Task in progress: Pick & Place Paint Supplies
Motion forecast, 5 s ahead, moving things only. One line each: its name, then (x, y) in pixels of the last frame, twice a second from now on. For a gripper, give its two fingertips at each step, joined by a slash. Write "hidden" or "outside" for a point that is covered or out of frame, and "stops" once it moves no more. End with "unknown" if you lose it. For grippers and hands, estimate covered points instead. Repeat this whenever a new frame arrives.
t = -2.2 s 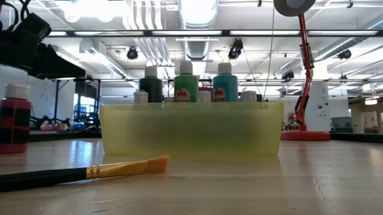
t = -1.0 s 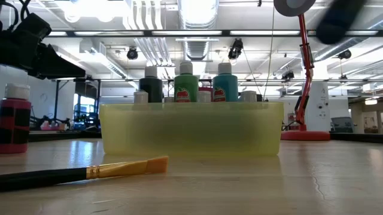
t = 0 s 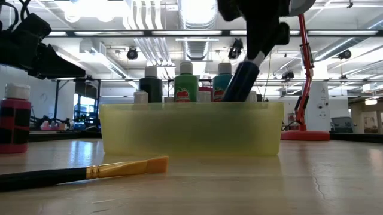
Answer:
dark blue paint bottle: (242, 82) (250, 101) (256, 105) (260, 113) (263, 115) (255, 116) (249, 117) stops
robot's right gripper: (253, 58)/(256, 63) (259, 78)/(261, 82) (262, 78)/(264, 82) (265, 82)/(266, 85) (271, 90)/(271, 93) (273, 86)/(274, 92) (282, 56)/(284, 64) (284, 12)/(285, 16) outside outside outside

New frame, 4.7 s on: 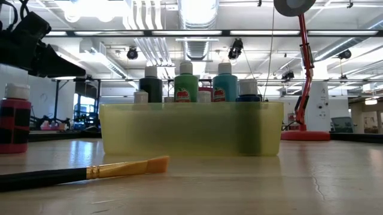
robot's left gripper: (84, 74)/(84, 75) (85, 71)/(86, 68) (86, 68)/(87, 64) (86, 62)/(86, 57) (98, 31)/(96, 27) (104, 18)/(95, 11) (117, 7)/outside (149, 25)/(146, 2) (148, 99)/(145, 93) (136, 150)/(128, 157) (156, 135)/(148, 134)
robot's right gripper: outside outside (335, 24)/(335, 24) (334, 40)/(334, 40) stops

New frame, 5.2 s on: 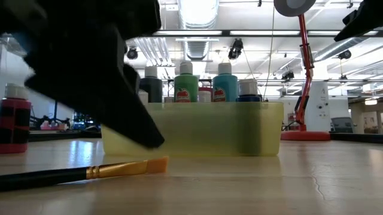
black-handled paintbrush: (63, 176) (63, 176) (58, 149) hidden hidden (164, 5) (179, 14) (205, 28) (204, 56) (204, 62) (205, 69)
robot's left gripper: (156, 149)/(150, 153) (158, 171)/(153, 177) (151, 165)/(151, 165) outside outside outside outside outside (216, 15)/(216, 15) (215, 22)/(215, 22) (216, 23)/(216, 23)

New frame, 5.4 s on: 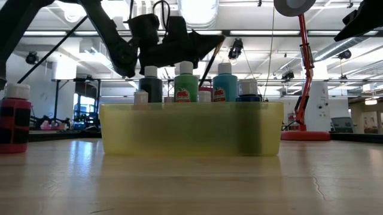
black-handled paintbrush: (205, 75) (205, 82) (203, 82) (201, 84) (199, 94) (197, 100) stops
robot's left gripper: (222, 38)/(222, 38) (224, 50)/(224, 50) (227, 46)/(227, 46) (227, 51)/(227, 51) (226, 49)/(227, 49) (209, 5)/(210, 3) outside (76, 1)/outside (34, 38)/(14, 29) (18, 71)/outside (26, 95)/(3, 87)

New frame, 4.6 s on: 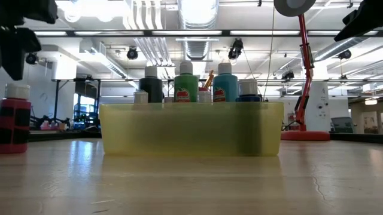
red paint bottle with black tape: (14, 119) (14, 119) (14, 119) (36, 73) (64, 16) (127, 14) (137, 63) (130, 103) (130, 116) stops
robot's left gripper: (18, 76)/outside (29, 97)/(6, 89) (30, 99)/(9, 92) (26, 97)/(16, 94) (68, 2)/outside outside (138, 43)/(131, 42) (137, 82)/(128, 81) (137, 95)/(129, 93) (139, 96)/(127, 93) (150, 46)/(137, 36)

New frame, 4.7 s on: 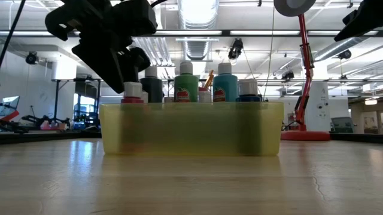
robot's left gripper: (138, 96)/(123, 91) (154, 9)/outside outside (142, 5)/(145, 2) outside outside (100, 8)/outside (95, 48)/(87, 42) (95, 66)/(87, 63) stops
robot's right gripper: (334, 41)/(334, 41) (334, 41)/(334, 41) (334, 41)/(334, 41) (334, 41)/(334, 41) (334, 41)/(334, 41) (334, 41)/(334, 41) (334, 41)/(334, 41) (334, 41)/(334, 41) (334, 41)/(334, 41) (328, 34)/(328, 34) (300, 7)/(300, 7)

